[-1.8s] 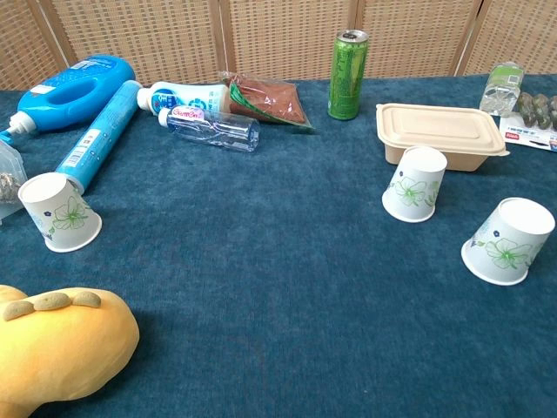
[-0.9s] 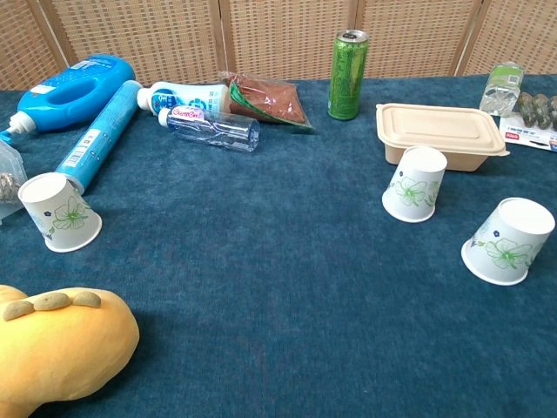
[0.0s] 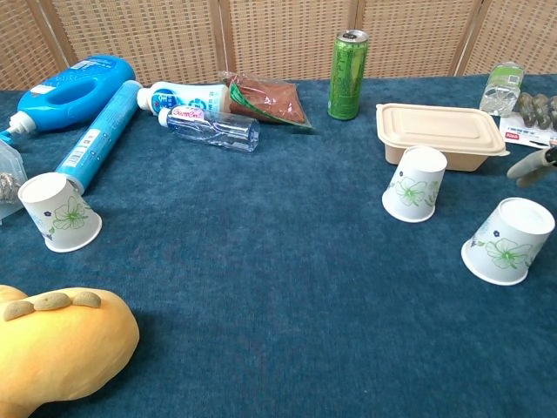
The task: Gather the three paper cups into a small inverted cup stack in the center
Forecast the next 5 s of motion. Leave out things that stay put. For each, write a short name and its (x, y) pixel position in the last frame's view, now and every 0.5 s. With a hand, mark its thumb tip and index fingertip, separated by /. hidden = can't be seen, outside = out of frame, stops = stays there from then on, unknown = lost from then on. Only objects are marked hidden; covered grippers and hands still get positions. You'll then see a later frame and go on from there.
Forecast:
white paper cup with green flower print: (507, 241) (507, 241) (498, 231) (424, 179) (337, 201) (328, 207) (317, 213) (290, 221) (279, 224) stops
right robot hand: (555, 244)/(508, 175) (536, 251)/(503, 203) (524, 237)/(494, 192) (454, 183)/(425, 129) (356, 205)/(326, 158) (342, 209)/(317, 167) (326, 215)/(304, 177) (296, 223)/(278, 184) (291, 224)/(259, 162) (343, 208)/(299, 132) (412, 195)/(370, 128)

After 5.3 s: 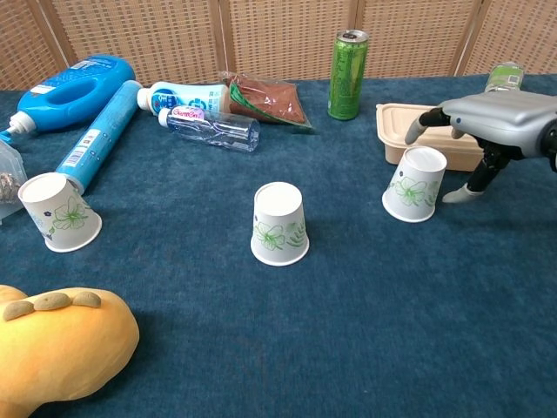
white paper cup with green flower print: (414, 185) (412, 183) (391, 168) (354, 150) (325, 160) (297, 169) (285, 179) (290, 180) (289, 182) (294, 187) (293, 187)
right robot hand: (443, 199)/(408, 142) (430, 190)/(406, 153) (407, 174)/(385, 138) (371, 156)/(346, 117) (336, 165)/(312, 127) (305, 176)/(281, 138) (291, 186)/(266, 149) (295, 187)/(270, 150) (295, 189)/(261, 145) (305, 184)/(252, 114) (339, 162)/(282, 76)

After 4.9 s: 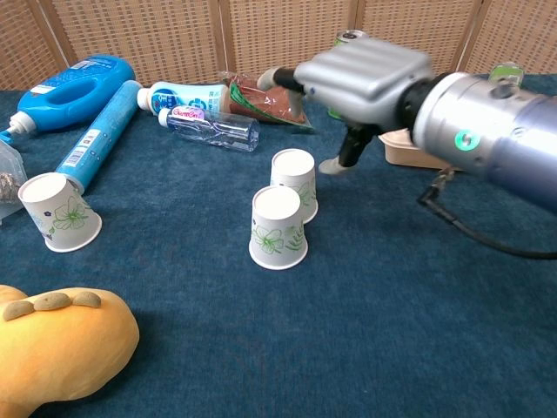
white paper cup with green flower print: (60, 213) (60, 213) (60, 213) (60, 213) (60, 213) (60, 213) (60, 213) (60, 213) (61, 214) (71, 195) (112, 155)
right robot hand: (319, 168)/(260, 87) (415, 138)/(369, 33) (507, 116)/(479, 2) outside outside outside outside outside outside outside outside
left robot hand: outside outside outside outside outside outside (14, 212)/(71, 123) (48, 214)/(97, 132) (45, 219)/(84, 168) (57, 201)/(89, 150) (91, 160)/(131, 105)

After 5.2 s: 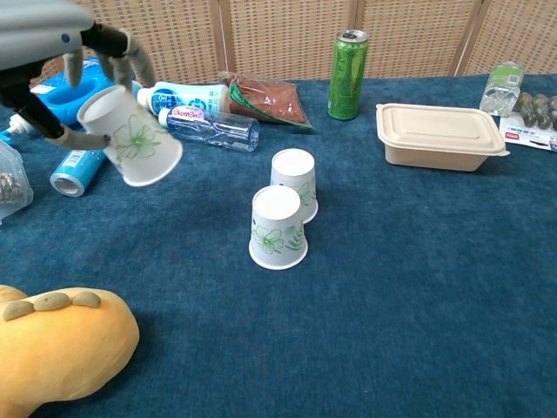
white paper cup with green flower print: (131, 137) (195, 118) (248, 126) (274, 136) (280, 145) (284, 149) (285, 153) stops
left robot hand: (107, 142)/(151, 84) (172, 124)/(216, 64) (229, 131)/(268, 73) (259, 140)/(294, 84) (267, 149)/(300, 93) (272, 154)/(307, 95) (274, 157)/(314, 91) (248, 135)/(298, 50) (150, 101)/(203, 10) outside outside

